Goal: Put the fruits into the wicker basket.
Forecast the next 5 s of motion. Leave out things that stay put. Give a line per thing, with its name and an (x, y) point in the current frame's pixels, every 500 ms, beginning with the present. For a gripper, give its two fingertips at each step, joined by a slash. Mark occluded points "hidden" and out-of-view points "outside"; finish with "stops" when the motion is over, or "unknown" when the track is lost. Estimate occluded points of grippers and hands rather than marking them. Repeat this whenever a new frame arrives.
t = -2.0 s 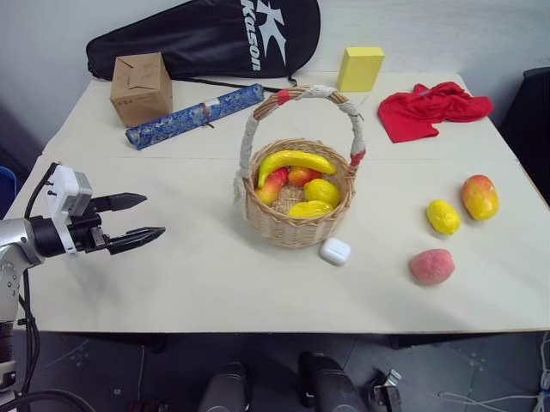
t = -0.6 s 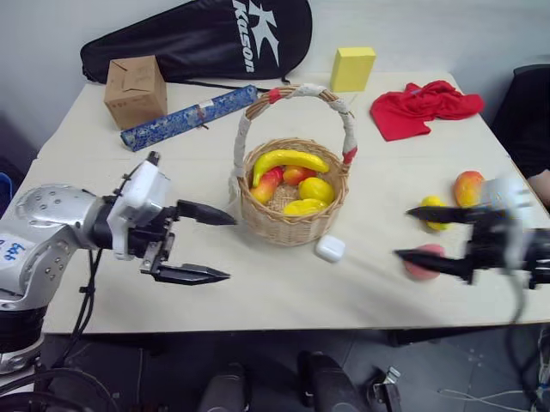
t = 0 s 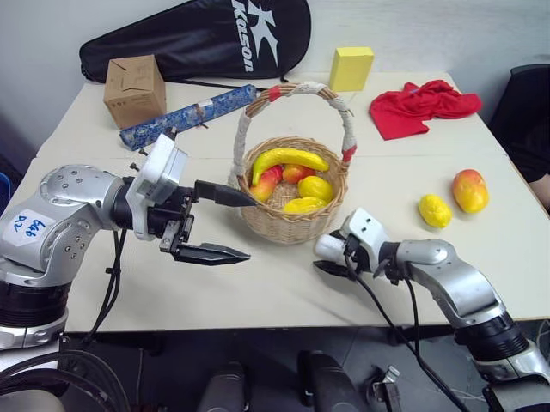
white earbud case: (329, 247) (381, 253) (447, 261) (499, 268) hidden hidden (503, 274) (517, 283) (492, 264) (496, 269) (500, 270)
pink peach: hidden hidden hidden (427, 258) (426, 259) (419, 245) (320, 180) (304, 185) (286, 194) stops
yellow lemon: (435, 210) (435, 210) (436, 210) (437, 209) (437, 210) (432, 208) hidden (456, 220) (431, 209) (435, 209) (386, 199)
red-yellow mango: (470, 191) (471, 190) (472, 190) (473, 190) (472, 190) (466, 188) (474, 192) (493, 203) (465, 187) (471, 190) (474, 189)
wicker basket with fruit: (293, 181) (293, 181) (294, 181) (295, 181) (295, 181) (290, 181) (295, 182) (315, 179) (290, 180) (297, 182) (297, 180)
left gripper: (257, 204)/(251, 257) (267, 195)/(261, 248) (277, 186)/(272, 239) (284, 178)/(279, 230) (278, 176)/(276, 228) (266, 168)/(269, 220) (234, 157)/(244, 204) (260, 166)/(266, 221) (302, 177)/(299, 233) (295, 172)/(295, 227) (280, 163)/(283, 216)
right gripper: (328, 234)/(312, 263) (375, 241)/(362, 258) (437, 250)/(424, 258) (502, 250)/(488, 249) (452, 245)/(430, 263) (422, 238)/(402, 254) (324, 176)/(302, 194) (407, 152)/(380, 169) (443, 200)/(418, 213) (431, 202)/(412, 209) (379, 183)/(357, 195)

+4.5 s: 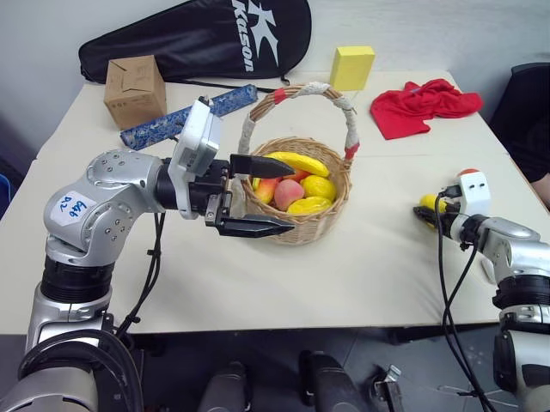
pink peach: (289, 195) (289, 193) (290, 192) (294, 191) (290, 192) (287, 193) (285, 193) (289, 193) (289, 192) (290, 192) (326, 189)
yellow lemon: (435, 209) (386, 199) (337, 188) (329, 187) (324, 183) (321, 180) (319, 180) (322, 180) (323, 179) (324, 179) (358, 178)
red-yellow mango: (471, 190) (474, 189) (477, 189) hidden hidden (458, 184) (364, 173) (307, 179) (274, 182) (275, 182) (311, 173)
wicker basket with fruit: (297, 182) (297, 180) (297, 177) (302, 176) (298, 177) (295, 178) (292, 179) (296, 177) (296, 176) (297, 176) (335, 170)
left gripper: (295, 172)/(295, 227) (280, 163)/(283, 216) (265, 154)/(271, 206) (263, 152)/(270, 204) (264, 151)/(272, 203) (264, 150)/(272, 202) (246, 147)/(257, 196) (245, 137)/(259, 186) (244, 126)/(261, 174) (244, 118)/(260, 167) (250, 120)/(265, 170)
right gripper: (431, 202)/(412, 209) (379, 183)/(357, 195) (328, 164)/(302, 181) (394, 156)/(370, 171) (435, 172)/(414, 182) (464, 184)/(446, 191) (378, 172)/(363, 188) (363, 156)/(341, 173) (379, 134)/(350, 152) (349, 129)/(325, 139) (392, 132)/(375, 136)

